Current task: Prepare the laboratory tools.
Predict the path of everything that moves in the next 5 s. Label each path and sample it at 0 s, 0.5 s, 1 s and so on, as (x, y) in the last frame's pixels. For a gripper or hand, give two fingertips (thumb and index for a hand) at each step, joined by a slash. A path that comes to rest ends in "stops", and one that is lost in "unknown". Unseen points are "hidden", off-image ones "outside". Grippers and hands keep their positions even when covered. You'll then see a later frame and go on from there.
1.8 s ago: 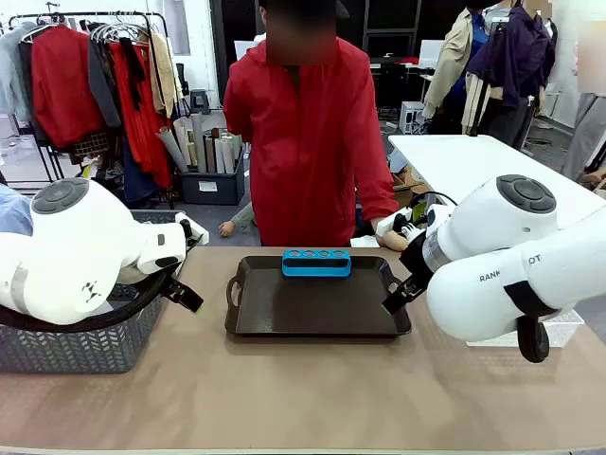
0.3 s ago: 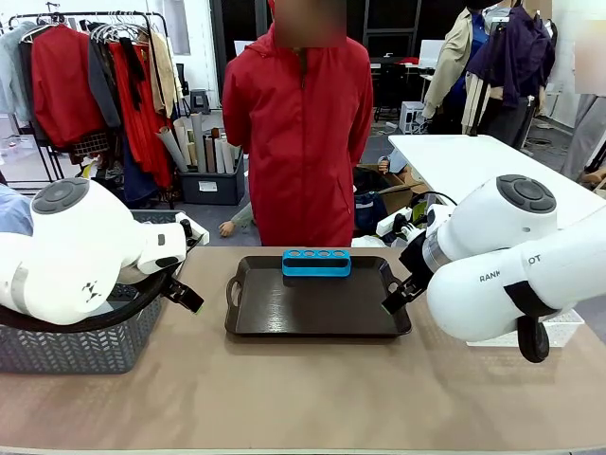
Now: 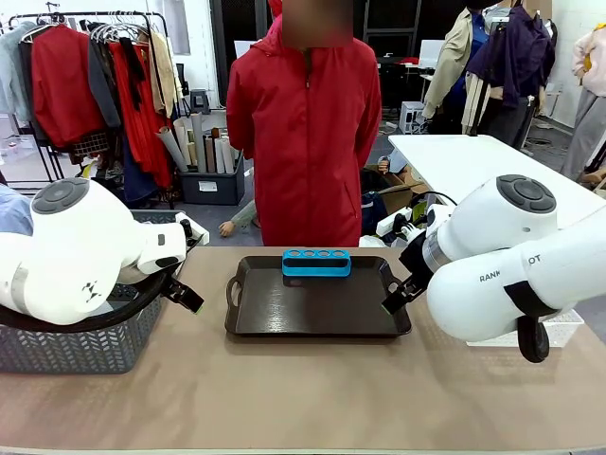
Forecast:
hand on the left: outside outside outside (253, 236)/(248, 239) (240, 241)/(233, 245) (242, 245)/(234, 250) (244, 246)/(236, 251) (245, 248)/(238, 252) (249, 248)/(242, 253) (256, 248)/(249, 254) (261, 248)/(253, 253)
hand on the right: outside outside outside outside (385, 239)/(393, 244) outside outside outside (375, 247)/(383, 253) stops
robot's left gripper: (199, 313)/(169, 294) (203, 317)/(172, 298) (218, 315)/(190, 296) (218, 311)/(191, 291) (218, 312)/(191, 292) (226, 321)/(201, 301) (223, 294)/(206, 274) (204, 241)/(191, 220) (201, 231)/(188, 209) (197, 228)/(186, 204) (184, 177)/(172, 152)
robot's right gripper: (414, 291)/(385, 313) (415, 290)/(387, 312) (428, 283)/(401, 309) (431, 283)/(403, 310) (430, 284)/(403, 310) (395, 294)/(369, 318) (383, 257)/(361, 277) (405, 208)/(387, 223) (417, 189)/(398, 204) (405, 191)/(391, 208) (404, 141)/(397, 158)

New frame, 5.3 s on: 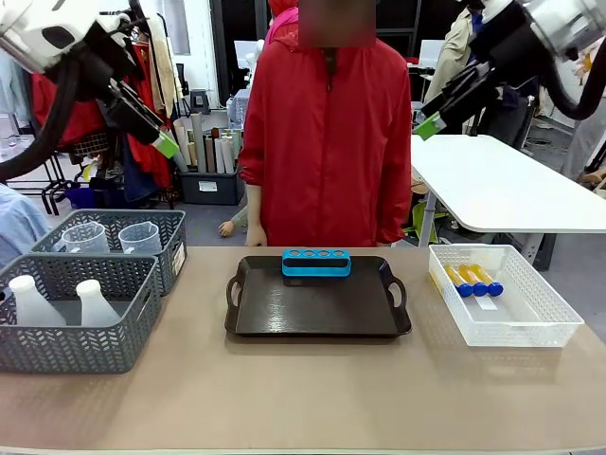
blue-capped test tube of orange liquid: (486, 280) (486, 280) (486, 280) (486, 280) (486, 280) (487, 279) (480, 259) (419, 176) (332, 94) (331, 61) (329, 27)
hand on the right: (377, 246)/(384, 252) (377, 246)/(385, 251) (380, 246)/(389, 251) (411, 240)/(422, 242) (454, 236)/(465, 235) (485, 273)/(505, 272) (480, 258)/(494, 260) (419, 165)/(420, 155) (329, 80)/(329, 63) (333, 49)/(333, 39) (337, 18)/(336, 14)
robot's left gripper: (176, 153)/(163, 129) (167, 145)/(156, 121) (160, 140)/(150, 117) (163, 142)/(153, 120) (163, 142)/(152, 120) (152, 154)/(140, 131) (107, 193)/(89, 166) (105, 204)/(80, 179) (101, 212)/(75, 187) (88, 261)/(49, 242) (101, 290)/(59, 277)
robot's right gripper: (421, 120)/(415, 137) (445, 112)/(442, 126) (459, 116)/(456, 129) stops

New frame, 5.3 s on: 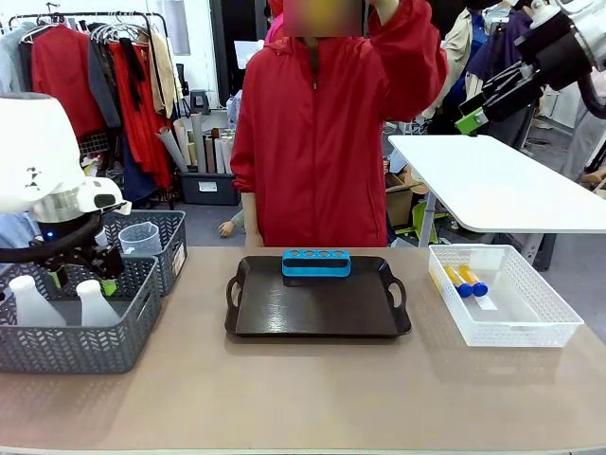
white conical flask: (98, 312) (98, 312) (98, 312) (98, 312) (98, 312) (100, 272) (107, 190) (119, 134) (123, 125) (180, 149) (252, 193)
blue-capped test tube of orange liquid: (329, 8) hidden hidden hidden (344, 224) (339, 244) (338, 251) stops
hand on the left: (261, 251)/(254, 257) (262, 251)/(254, 257) (263, 251)/(255, 256) (263, 250)/(256, 255) (264, 249)/(256, 254) (260, 249)/(252, 255) (251, 249)/(243, 255) (248, 251)/(240, 257) (250, 251)/(243, 257) (262, 246)/(254, 252) (267, 243)/(260, 250)
hand on the right: (339, 0)/(338, 0) outside outside outside (345, 215)/(347, 203) (341, 236)/(339, 224) (348, 245)/(333, 229) (362, 232)/(371, 235) (416, 227)/(430, 235) (459, 260)/(476, 265) (472, 280)/(488, 286)
robot's left gripper: (109, 295)/(65, 287) (114, 294)/(70, 289) (111, 296)/(66, 292) (106, 308)/(74, 305) (102, 307)/(82, 305) (103, 267)/(83, 265) (107, 174)/(86, 170) (119, 110)/(100, 105) (121, 105)/(102, 100) (172, 121)/(154, 116) (258, 179)/(243, 171)

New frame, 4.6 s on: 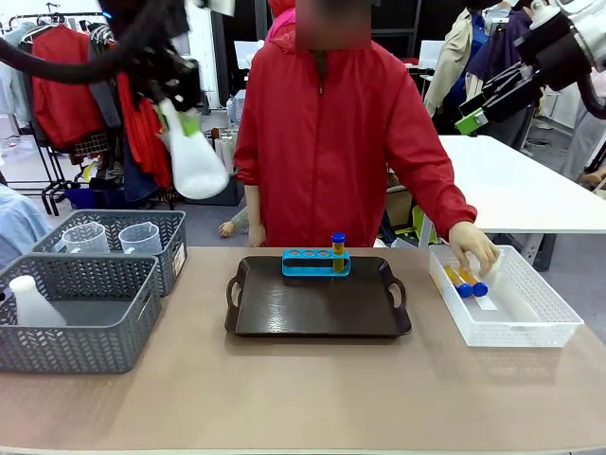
white conical flask: (194, 155) (267, 203) (324, 228) (330, 235) (336, 241) (347, 264) (348, 274) (344, 285) stops
blue-capped test tube of orange liquid: (472, 281) (472, 281) (476, 242) (446, 185) (400, 144) hidden (315, 27) hidden hidden hidden hidden
hand on the right: (467, 268)/(484, 273) (473, 282)/(490, 289) (478, 233)/(494, 239) (454, 183)/(458, 173) (403, 141)/(397, 130) (343, 76)/(341, 62) (317, 11)/(313, 2) outside outside outside outside
robot's left gripper: (192, 132)/(175, 126) (274, 187)/(259, 178) (328, 218)/(318, 206) (333, 221)/(323, 209) (341, 232)/(331, 220) (354, 256)/(345, 244) (358, 267)/(351, 256) (354, 279)/(346, 268) (355, 275)/(344, 260) (356, 262)/(338, 239) (347, 243)/(327, 221)

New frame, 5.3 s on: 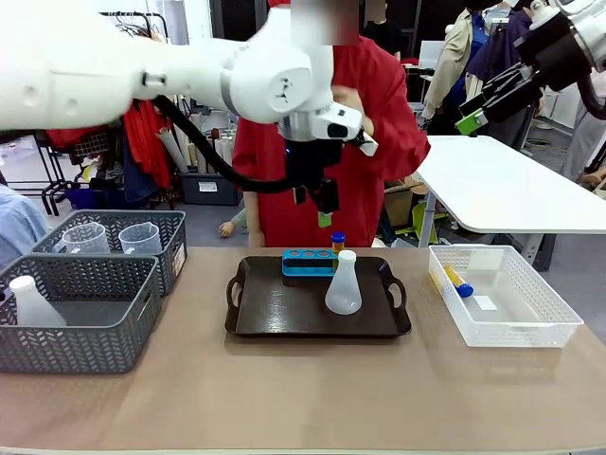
blue-capped test tube of orange liquid: (458, 282) (458, 282) (458, 282) (458, 282) (458, 282) (458, 282) (458, 282) (458, 282) (461, 282) (467, 259) (435, 208)
hand on the left: (264, 250)/(257, 256) (262, 250)/(255, 255) (260, 249)/(253, 255) (259, 248)/(251, 254) (255, 249)/(247, 255) (251, 251)/(244, 256) (254, 250)/(246, 255) (267, 245)/(259, 252) (275, 243)/(267, 249) (272, 243)/(265, 249) (268, 246)/(261, 252)
hand on the right: (317, 104)/(315, 91) (321, 151)/(318, 140) (324, 197)/(320, 188) (328, 244)/(322, 237) (343, 234)/(343, 232) (358, 225)/(365, 228) (387, 232)/(399, 236) (436, 261)/(454, 266) (459, 280)/(476, 286) (463, 258)/(479, 262) (430, 203)/(443, 200)
robot's left gripper: (328, 228)/(307, 206) (271, 181)/(243, 158) (182, 169)/(143, 152) (166, 170)/(124, 156) (169, 171)/(128, 157) (137, 190)/(95, 181) (127, 206)/(85, 203) (98, 220)/(54, 219) (99, 224)/(56, 225) (93, 235)/(53, 235) (87, 247)/(48, 246)

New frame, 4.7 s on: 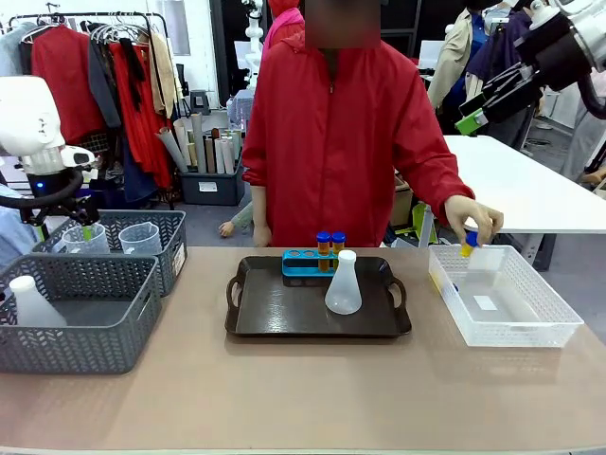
clear measuring cup: (87, 248) (87, 248) (87, 248) (87, 248) (89, 246) (88, 211) (86, 175) (102, 138) (110, 134) (133, 137) (183, 139)
blue-capped test tube of orange liquid: (470, 244) (412, 184) (354, 124) (336, 72) (326, 15) hidden hidden hidden hidden (315, 46) (303, 125)
hand on the right: (464, 241)/(480, 243) (408, 178)/(419, 171) (352, 116)/(357, 100) (333, 60)/(336, 43) (331, 0)/(331, 0) outside outside outside outside (319, 31)/(320, 27) (301, 110)/(302, 95)
robot's left gripper: (87, 241)/(47, 240) (90, 249)/(52, 248) (93, 255)/(56, 254) (90, 257)/(63, 256) (80, 254)/(71, 254) (75, 235)/(70, 235) (72, 177)/(67, 176) (80, 133)/(76, 132) (84, 133)/(80, 132) (108, 135)/(105, 134) (160, 143)/(159, 141)

